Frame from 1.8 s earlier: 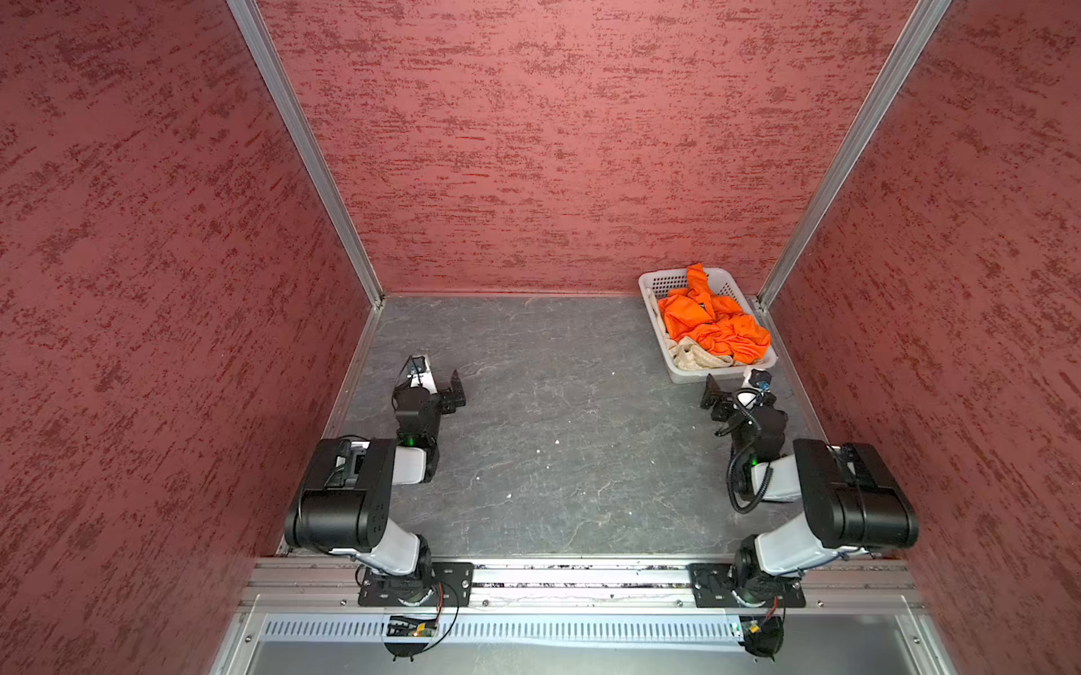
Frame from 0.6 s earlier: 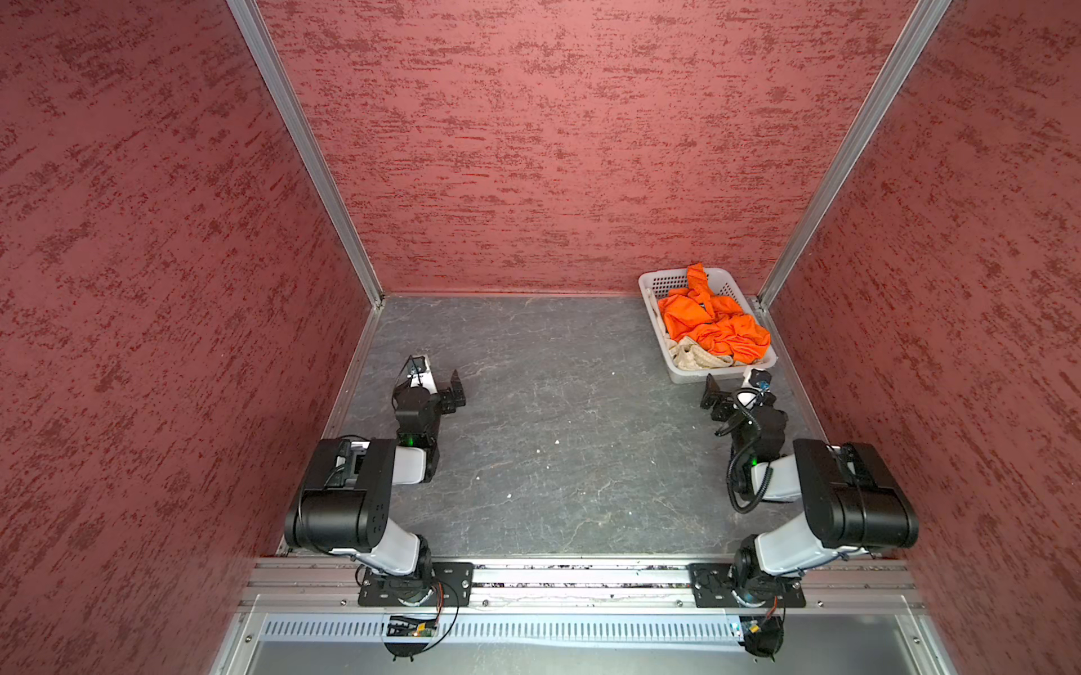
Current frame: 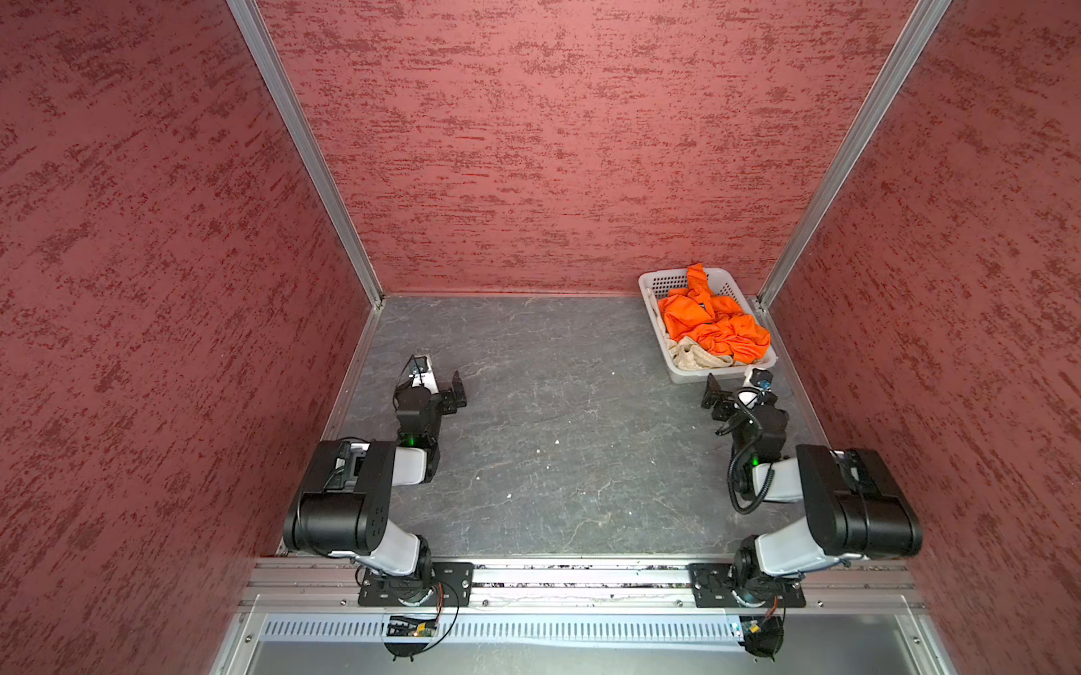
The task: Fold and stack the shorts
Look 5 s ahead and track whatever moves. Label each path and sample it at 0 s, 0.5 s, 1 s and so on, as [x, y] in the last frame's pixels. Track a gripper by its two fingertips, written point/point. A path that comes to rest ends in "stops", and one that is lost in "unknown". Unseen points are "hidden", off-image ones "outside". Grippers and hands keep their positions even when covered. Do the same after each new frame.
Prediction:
orange shorts: [713, 319] [712, 319] [711, 319] [709, 319] [713, 290] [715, 262] [674, 285] [606, 339] [582, 382] [579, 377] [576, 373]
robot's left gripper: [417, 378]/[457, 373] [459, 313]/[502, 315] [500, 328]/[538, 332] [503, 327]/[540, 332] [497, 320]/[535, 324] [484, 302]/[526, 305] [462, 295]/[507, 297] [436, 313]/[483, 310] [438, 329]/[483, 325] [453, 338]/[496, 334] [462, 346]/[503, 341]
robot's right gripper: [712, 374]/[751, 381] [740, 320]/[782, 333] [704, 291]/[738, 305] [690, 307]/[692, 308] [717, 247]/[718, 247] [746, 170]/[746, 170] [733, 145]/[733, 145] [613, 213]/[613, 213] [588, 293]/[609, 298] [615, 310]/[635, 317] [644, 308]/[663, 318]

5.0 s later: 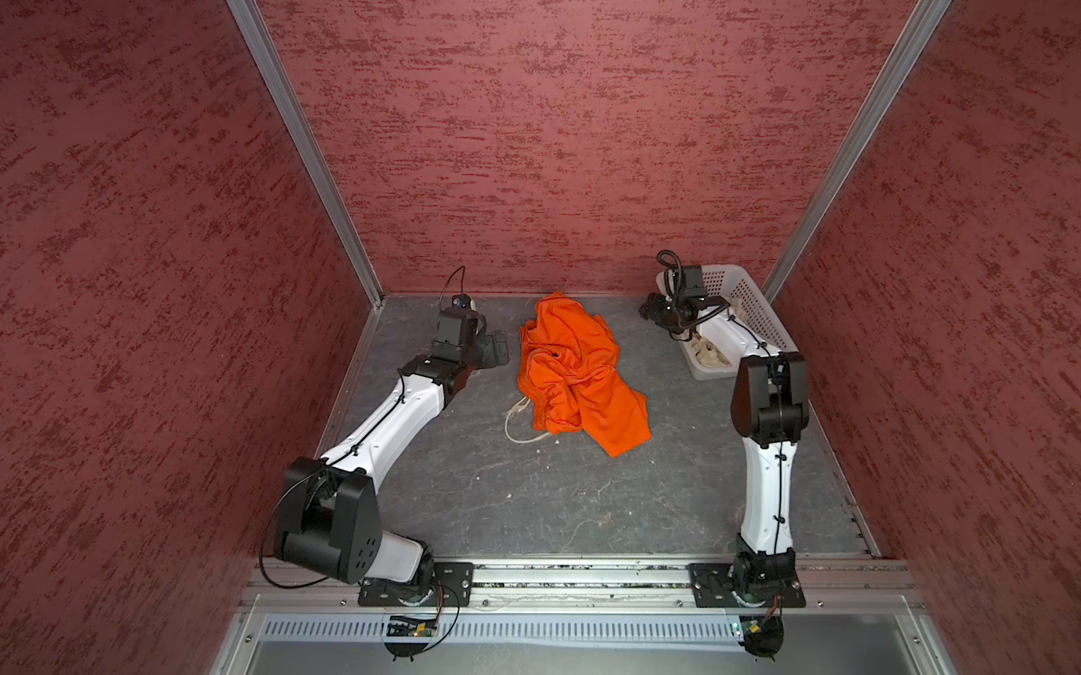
orange shorts: [576, 373] [576, 373] [576, 373] [578, 369] [539, 360] [484, 356] [508, 386] stops
robot's left gripper: [462, 346]/[503, 341] [470, 354]/[509, 348] [506, 389]/[533, 379] [534, 370]/[540, 368] [507, 329]/[509, 329] [485, 283]/[488, 284] [544, 357]/[573, 372] [466, 361]/[494, 354] [476, 355]/[499, 350] [486, 382]/[493, 381] [469, 357]/[495, 357]
robot's right gripper: [644, 308]/[663, 318] [657, 308]/[683, 316] [565, 389]/[592, 380] [567, 401]/[593, 397] [577, 374]/[601, 377] [579, 335]/[600, 341] [604, 360]/[627, 367] [572, 383]/[595, 383] [572, 393]/[594, 390] [583, 383]/[606, 384] [598, 387]/[620, 390]

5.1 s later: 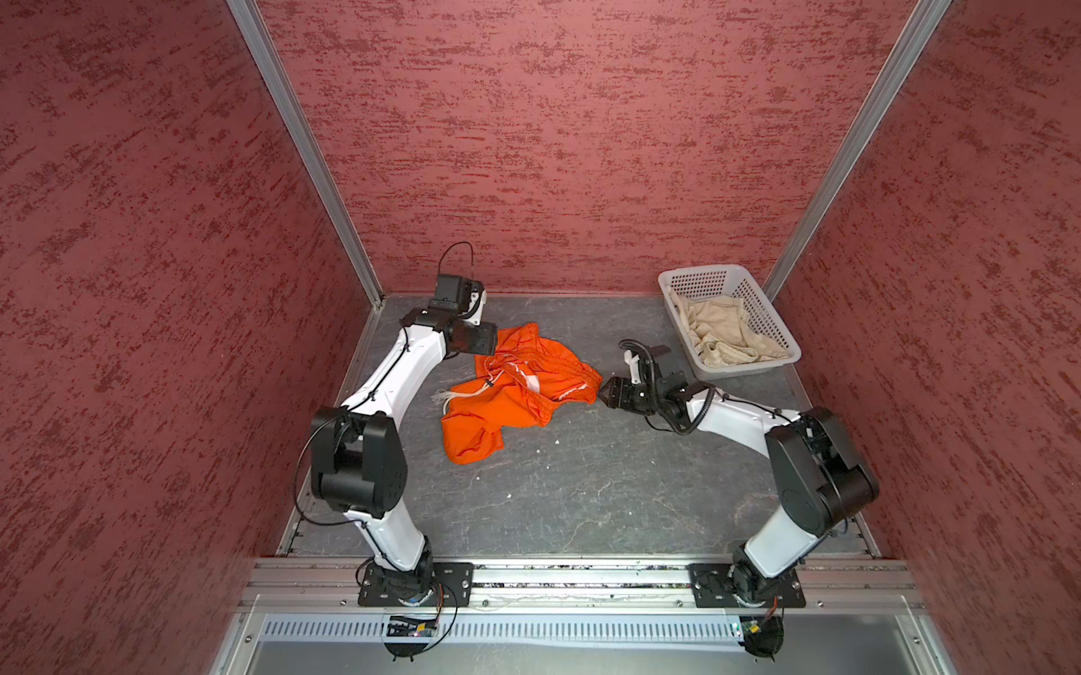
orange shorts: [512, 386] [512, 386] [511, 386] [509, 385] [498, 382] [475, 364] [519, 345] [543, 338] stops
robot's left gripper: [471, 339]/[496, 342] [487, 352]/[506, 363] [499, 349]/[500, 350] [497, 342]/[498, 342] [487, 323]/[488, 323] [461, 278]/[462, 278] [511, 265]/[513, 265] [528, 264]/[529, 265] stops
robot's right gripper: [597, 394]/[618, 399] [593, 397]/[611, 405] [589, 393]/[608, 401] [579, 385]/[596, 390] [586, 378]/[589, 378] [644, 269]/[648, 269] [586, 364]/[605, 364] [565, 376]/[583, 380] [550, 385]/[569, 389] [536, 393]/[556, 397] [549, 378]/[561, 383]

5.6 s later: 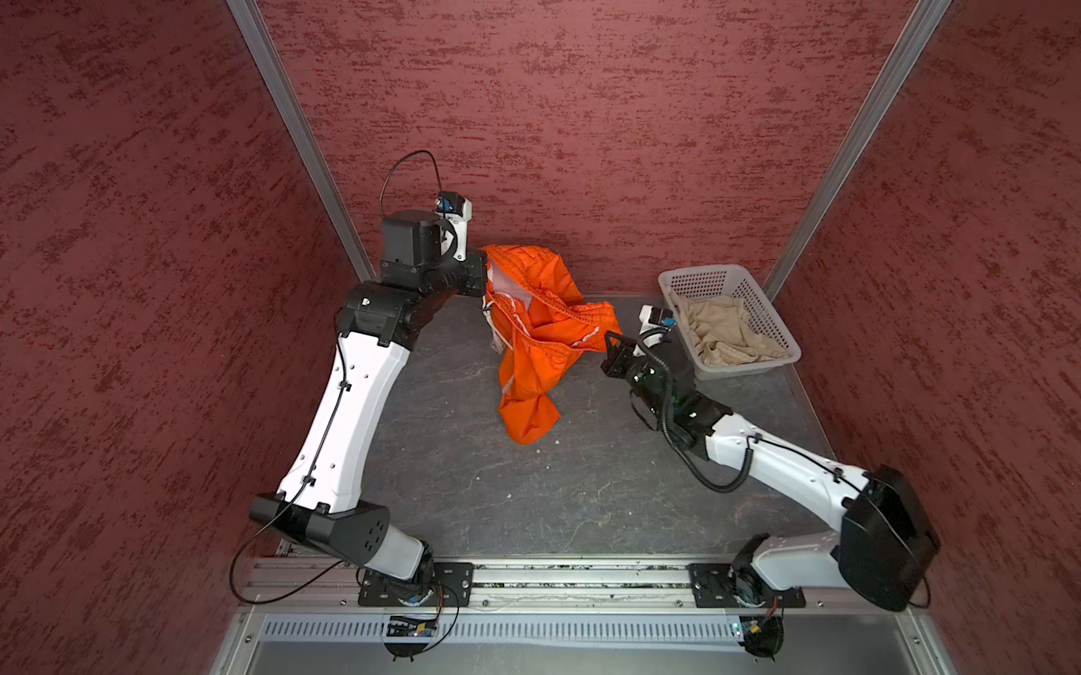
orange shorts: [540, 332] [551, 327] [507, 340] [464, 363] [502, 396] [519, 402] [519, 402] [519, 402] [510, 403] stops
robot's left gripper: [479, 256]/[481, 256] [437, 240]/[438, 240] [406, 274]/[408, 274] [393, 214]/[397, 215] [567, 326]/[569, 327] [559, 313]/[584, 327] [542, 390]/[559, 406] [551, 400]/[564, 420] [561, 397]/[572, 423] [563, 382]/[574, 414] [575, 405]/[576, 408]
robot's right gripper: [607, 334]/[607, 334] [653, 254]/[654, 254] [599, 299]/[599, 299] [558, 339]/[559, 339] [595, 429]/[595, 430] [611, 403]/[629, 407] [590, 424]/[608, 425] [593, 416]/[593, 416] [592, 396]/[592, 396] [590, 388]/[590, 388] [590, 385]/[596, 382]

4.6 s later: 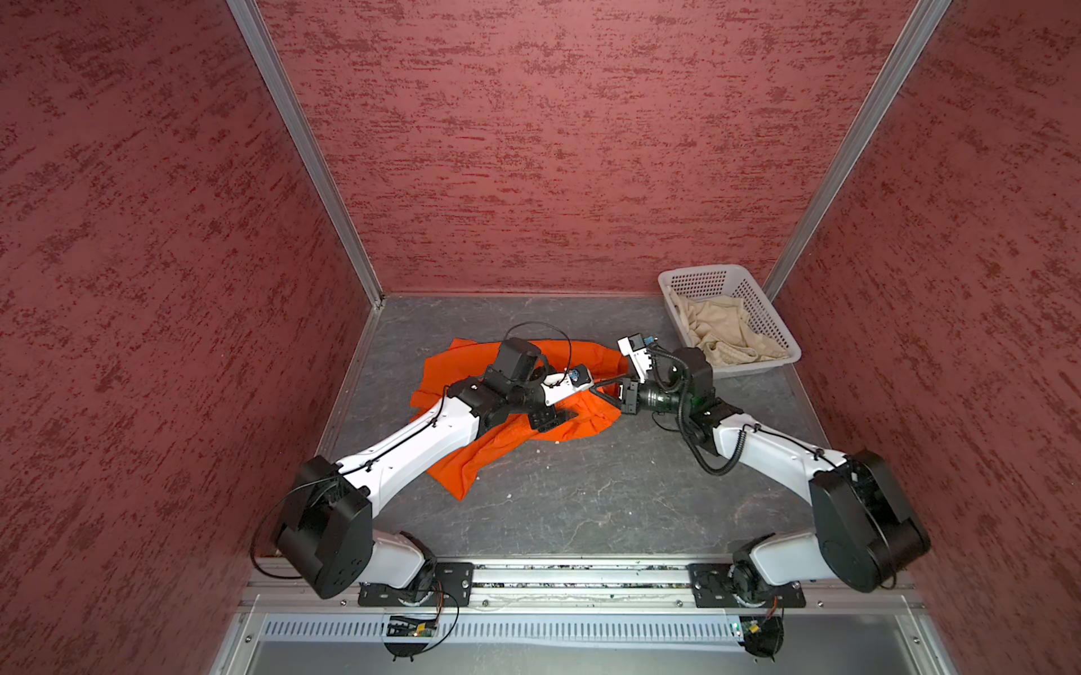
orange shorts: [507, 405] [508, 407] [506, 407] [503, 409] [502, 411] [502, 414] [502, 415] [504, 414] [547, 394] [587, 354] [607, 344]
robot's left gripper: [567, 385]/[576, 415] [576, 407]/[577, 409] [576, 413]/[577, 415] [576, 417]/[576, 419] [568, 409]/[569, 413] [573, 403]/[574, 416] [577, 413]/[578, 416] [572, 402]/[574, 416] [539, 396]/[547, 410] [533, 387]/[543, 399] [535, 387]/[545, 399]
robot's right gripper: [590, 386]/[590, 386] [596, 382]/[605, 376] [603, 403]/[615, 372] [584, 420]/[583, 385] [587, 427]/[586, 409] [587, 404]/[587, 403] [581, 409]/[582, 384] [580, 393]/[581, 392] [600, 337]/[601, 335] [623, 283]/[624, 281] [641, 258]/[643, 256]

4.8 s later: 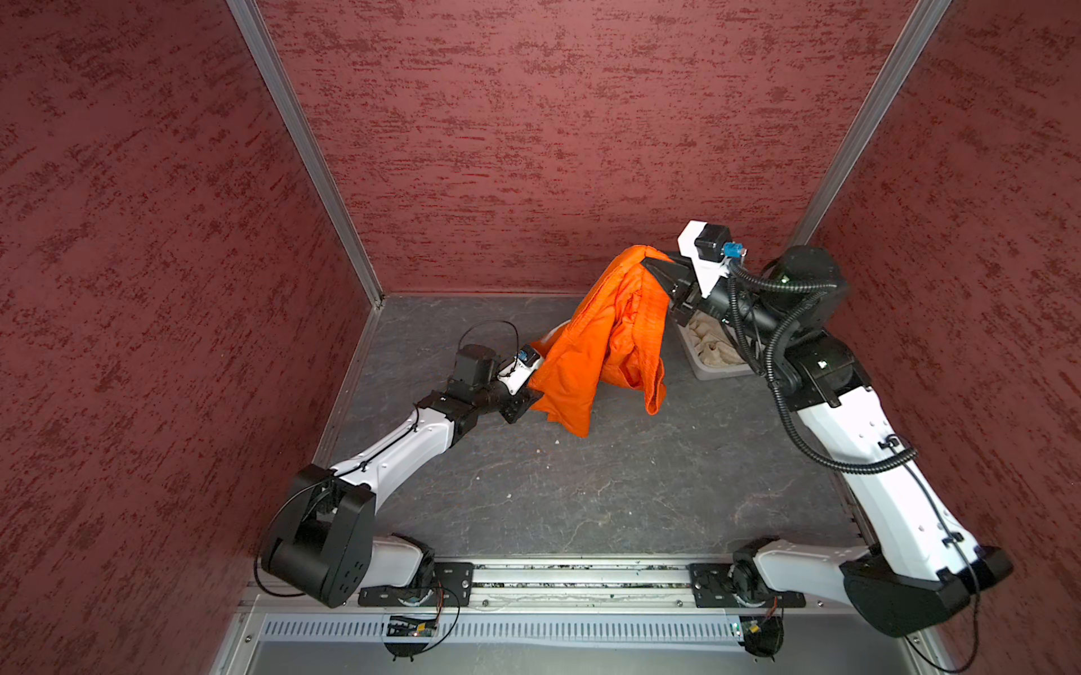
orange shorts: [608, 339] [607, 350] [589, 346] [566, 348] [524, 351] [547, 270] [560, 350] [569, 389] [564, 404] [557, 410] [548, 409]
robot's left gripper: [532, 383]/[542, 395] [548, 398]/[549, 400] [479, 342]/[479, 342] [402, 294]/[402, 294] [409, 251]/[409, 252] [416, 234]/[416, 235] [458, 405]/[458, 406] [456, 429]/[462, 455] [472, 391]/[490, 408] [491, 414]/[506, 411] [479, 450]/[492, 441]
robot's right gripper: [641, 255]/[643, 253] [637, 262]/[638, 261] [654, 276]/[656, 275] [691, 272]/[692, 270] [610, 232]/[612, 231] [631, 239]/[632, 238] [626, 394]/[627, 392] [614, 457]/[617, 439] [597, 429]/[610, 422] [613, 466]/[630, 466] [611, 433]/[629, 431]

